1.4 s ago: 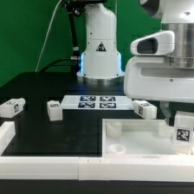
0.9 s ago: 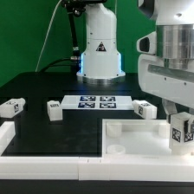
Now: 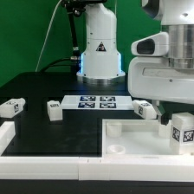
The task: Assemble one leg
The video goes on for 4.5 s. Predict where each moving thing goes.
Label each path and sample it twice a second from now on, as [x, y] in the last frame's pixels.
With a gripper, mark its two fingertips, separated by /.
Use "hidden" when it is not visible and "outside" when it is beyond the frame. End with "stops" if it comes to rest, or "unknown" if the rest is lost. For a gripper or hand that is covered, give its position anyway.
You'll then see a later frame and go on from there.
gripper: [168, 125]/outside [167, 127]/outside [172, 128]/outside [175, 126]/[192, 128] [177, 125]/[189, 130] [173, 122]/outside [167, 125]/outside [166, 128]/outside [173, 128]/outside [174, 126]/[192, 128]

